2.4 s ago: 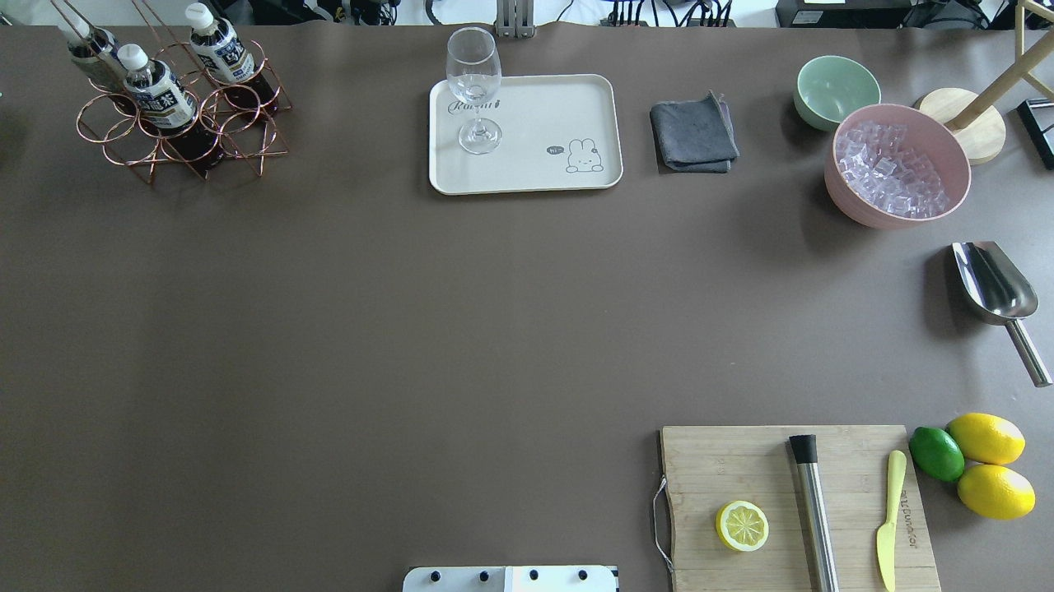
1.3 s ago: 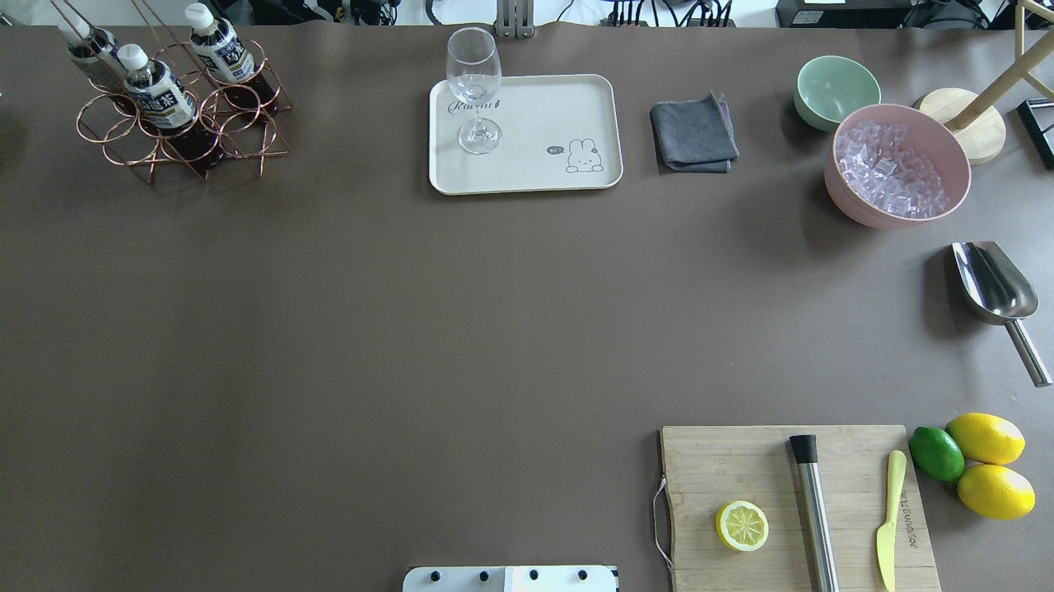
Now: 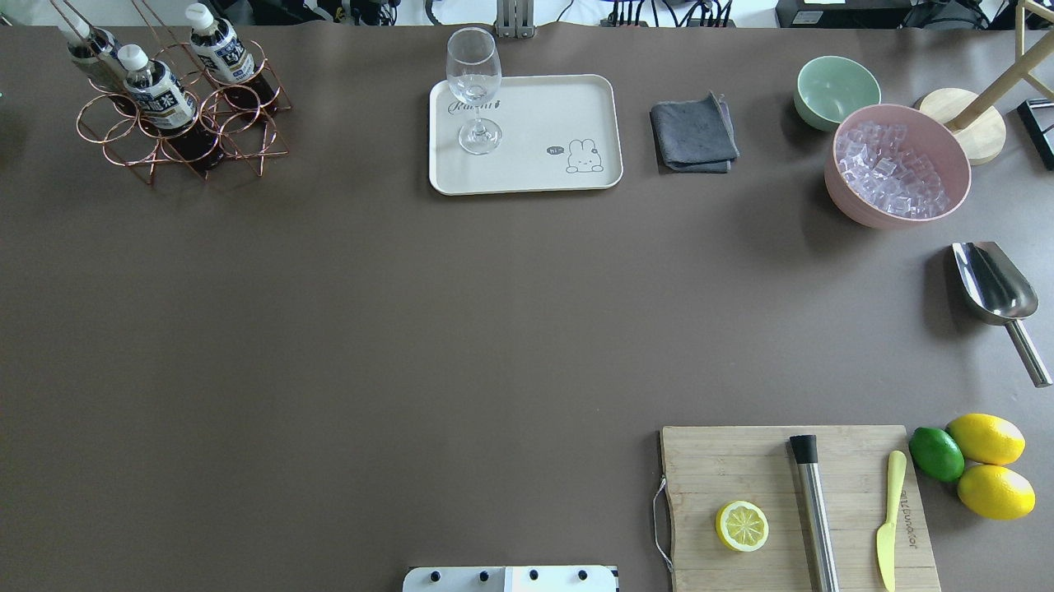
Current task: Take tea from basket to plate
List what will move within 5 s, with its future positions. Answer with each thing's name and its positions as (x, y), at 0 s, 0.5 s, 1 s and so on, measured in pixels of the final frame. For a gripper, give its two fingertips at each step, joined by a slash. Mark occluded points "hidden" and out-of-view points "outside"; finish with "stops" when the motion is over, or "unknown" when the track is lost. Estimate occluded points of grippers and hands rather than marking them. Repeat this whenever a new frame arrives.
copper wire basket: (178, 109) (178, 109) (178, 109) (178, 109) (178, 109) (178, 109) (170, 107) (147, 116) (130, 143) (123, 174) (156, 213)
tea bottle with white cap: (231, 63) (231, 63) (231, 63) (231, 63) (231, 63) (231, 63) (228, 60) (210, 63) (202, 85) (191, 115) (228, 158)
tea bottle with white cap: (170, 110) (170, 110) (170, 110) (170, 110) (170, 110) (170, 110) (163, 107) (138, 116) (122, 142) (107, 178) (143, 224)
tea bottle with white cap: (109, 71) (109, 71) (109, 71) (109, 71) (109, 71) (109, 71) (102, 68) (69, 72) (46, 94) (30, 126) (70, 167)
robot's left gripper: outside outside outside outside outside/(72, 2) outside/(78, 3) outside outside outside outside (14, 64)/(8, 85)

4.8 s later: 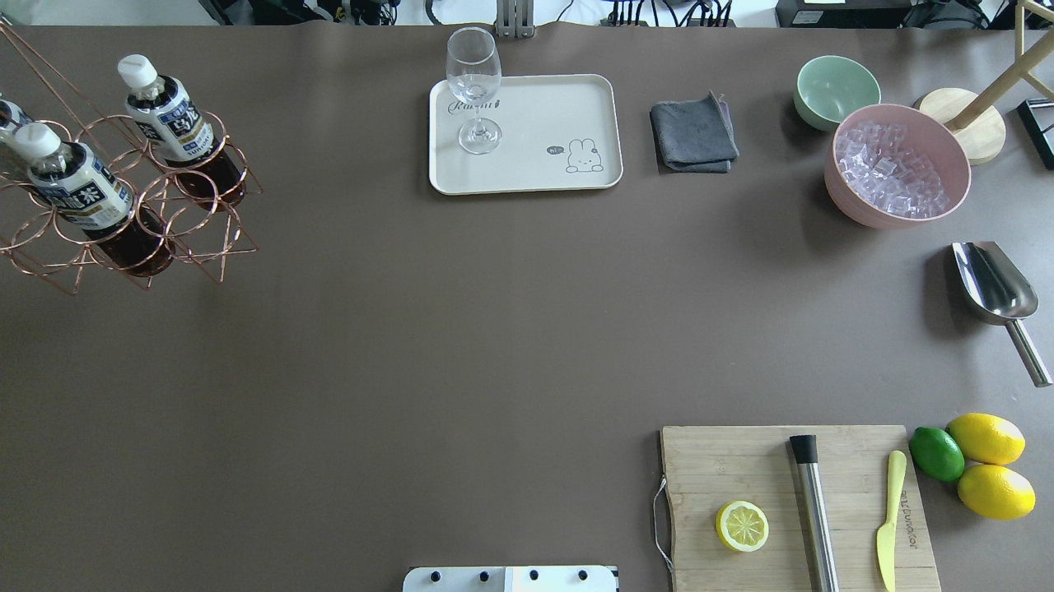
copper wire basket: (119, 196) (258, 261) (371, 309) (425, 333) (456, 347) (478, 352) (492, 350) stops
tea bottle with white cap: (183, 135) (334, 213) (445, 267) (494, 286) (516, 294) (535, 298) (547, 295) stops
tea bottle with white cap: (97, 202) (249, 276) (366, 331) (425, 359) (457, 373) (481, 379) (495, 375) stops
tea bottle with white cap: (20, 148) (189, 204) (307, 255) (356, 295) (375, 317) (396, 325) (410, 323) stops
robot's left gripper: outside (163, 131)/(156, 152) (329, 206)/(323, 227) (380, 237)/(378, 259) (416, 264)/(418, 285) (447, 275)/(450, 295) (465, 274)/(468, 294) stops
robot's right gripper: outside outside outside outside outside outside (941, 132)/(1014, 150) (745, 108)/(815, 138) (591, 143)/(659, 177) (519, 226)/(586, 256) (517, 255)/(573, 279)

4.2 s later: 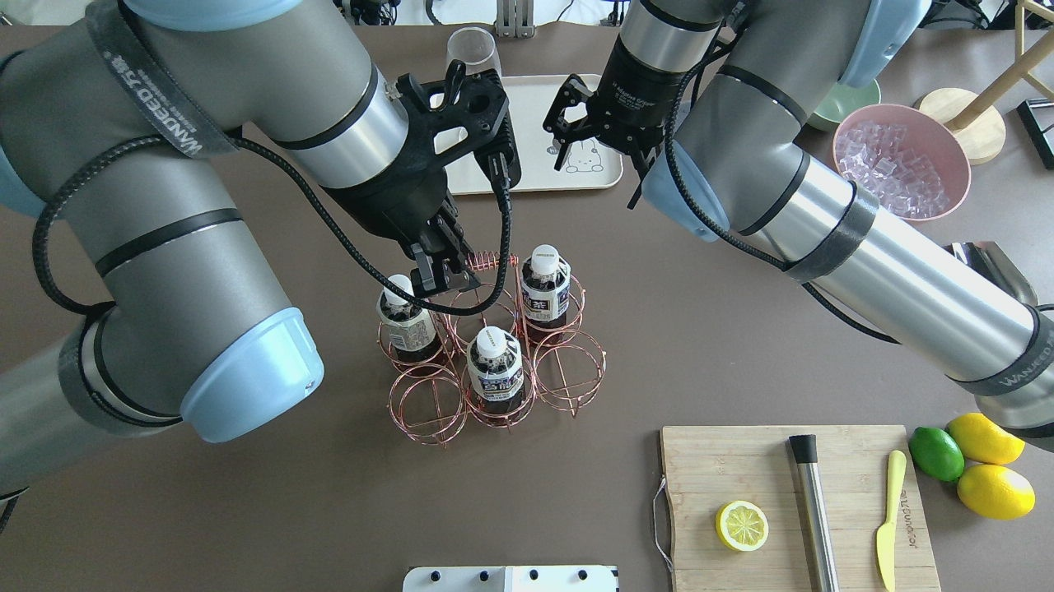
copper wire basket: (492, 345) (493, 345) (494, 344) (494, 344) (494, 344) (493, 342) (492, 331) (487, 288) (416, 256) (238, 166) (143, 138)
tea bottle with white cap: (547, 293) (546, 290) (546, 287) (545, 283) (553, 235) (573, 167) (593, 110) (596, 96) (588, 88) (580, 91) (581, 82)
tea bottle with white cap: (497, 373) (498, 372) (498, 371) (499, 370) (499, 370) (496, 370) (495, 357) (489, 314) (416, 273) (237, 181) (121, 146)
tea bottle with white cap: (410, 324) (410, 325) (409, 326) (408, 327) (408, 327) (405, 326) (407, 318) (406, 275) (324, 241) (136, 155) (79, 151)
robot's left gripper: (469, 271)/(472, 290) (469, 269)/(471, 288) (465, 271)/(467, 290) (463, 272)/(465, 291) (463, 272)/(465, 291) (461, 268)/(463, 287) (454, 257)/(457, 277) (429, 219)/(431, 239) (330, 137)/(334, 157) (116, 49)/(121, 68) outside
robot's right gripper: (561, 172)/(630, 204) (514, 240)/(580, 269) (524, 257)/(567, 276) (536, 250)/(561, 262) (548, 186)/(577, 203) (570, 108)/(598, 127) (592, 56)/(617, 69) (596, 53)/(619, 63) (583, 50)/(605, 60) (574, 62)/(597, 71) (552, 44)/(612, 67)

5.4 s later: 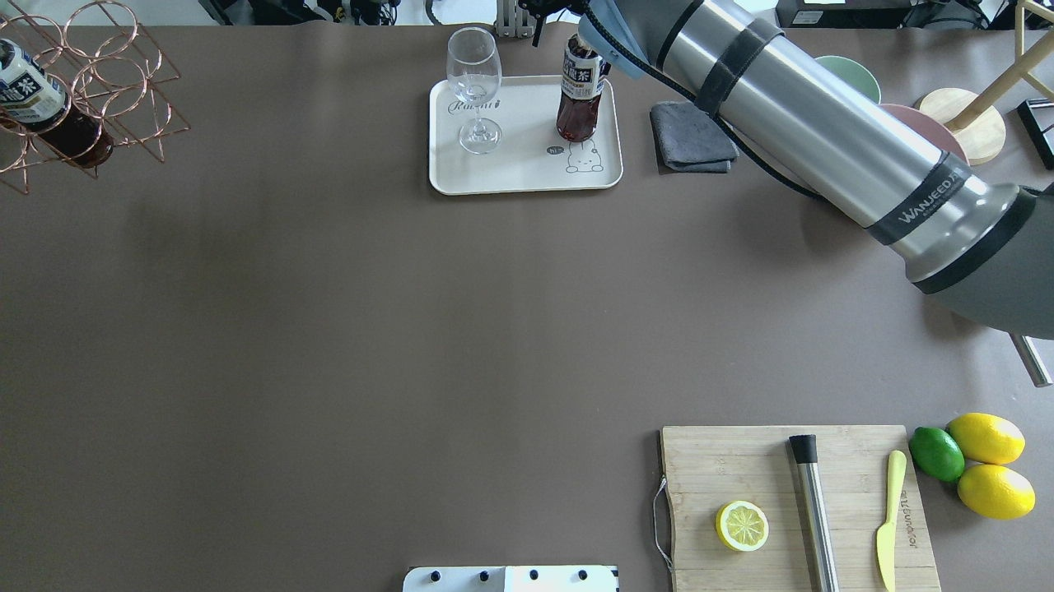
copper wire basket: (69, 90) (72, 73) (85, 61) (111, 61) (130, 67) (148, 73) (161, 79) stops
tea bottle with white cap: (36, 99) (45, 78) (65, 63) (94, 61) (111, 67) (129, 73) (146, 81) (148, 90) stops
tea bottle with white cap: hidden hidden (17, 21) (46, 18) (65, 24) (85, 29) (102, 32) stops
robot's right gripper: (540, 46)/(604, 70) (591, 83)/(662, 100) (742, 181)/(815, 177) (973, 250)/(1046, 234) outside outside outside outside outside outside outside

